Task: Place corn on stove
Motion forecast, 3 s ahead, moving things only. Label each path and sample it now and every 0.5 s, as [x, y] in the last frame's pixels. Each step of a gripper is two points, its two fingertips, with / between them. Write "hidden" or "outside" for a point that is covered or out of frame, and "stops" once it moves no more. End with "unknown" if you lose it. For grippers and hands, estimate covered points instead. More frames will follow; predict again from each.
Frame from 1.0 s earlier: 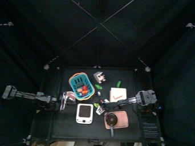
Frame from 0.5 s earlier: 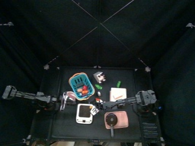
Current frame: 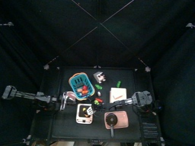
robot's right gripper: [83, 113]/[86, 110] [83, 112]/[87, 110] [81, 107]/[86, 107] [81, 111]/[85, 111] stops

